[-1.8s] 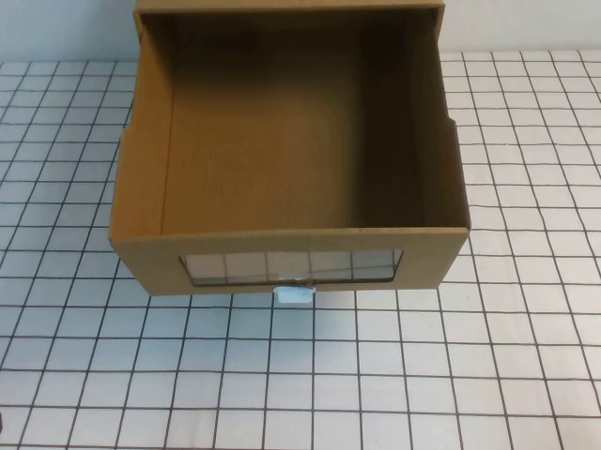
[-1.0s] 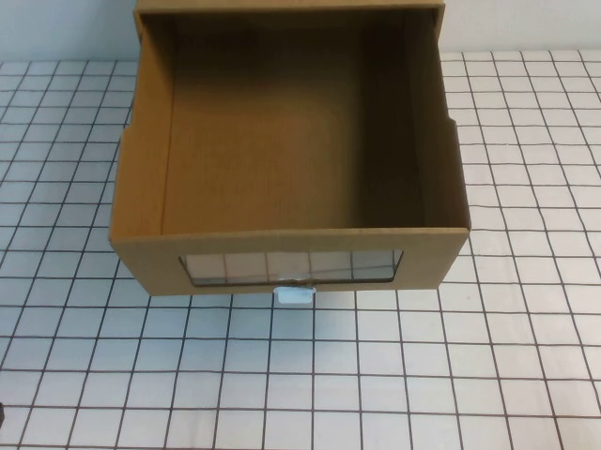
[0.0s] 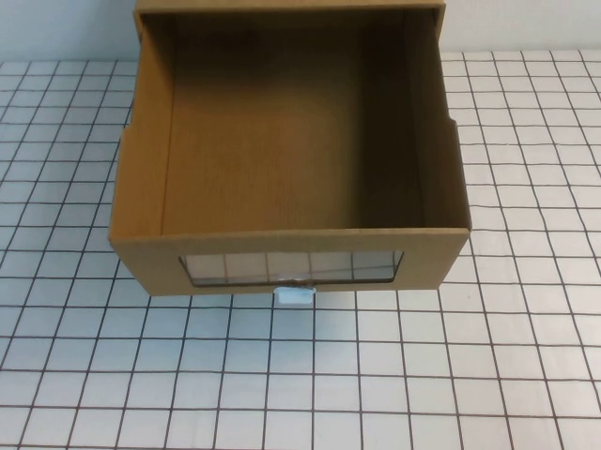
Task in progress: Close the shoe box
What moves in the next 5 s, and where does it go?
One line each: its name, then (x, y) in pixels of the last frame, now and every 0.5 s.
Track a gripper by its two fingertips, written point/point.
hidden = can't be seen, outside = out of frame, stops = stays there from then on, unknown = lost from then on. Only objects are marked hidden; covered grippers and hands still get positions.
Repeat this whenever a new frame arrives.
brown cardboard shoe box drawer: (290, 153) (290, 153) (290, 153) (290, 153) (290, 153) (302, 149) (306, 126) (306, 98) (307, 87) (307, 79) (305, 72)
robot's right gripper: outside outside outside outside (407, 244)/(407, 244) (272, 344)/(272, 344) (237, 282)/(237, 282) (239, 166)/(239, 166) (250, 137)/(250, 137) (270, 119)/(270, 119) (275, 27)/(275, 27)

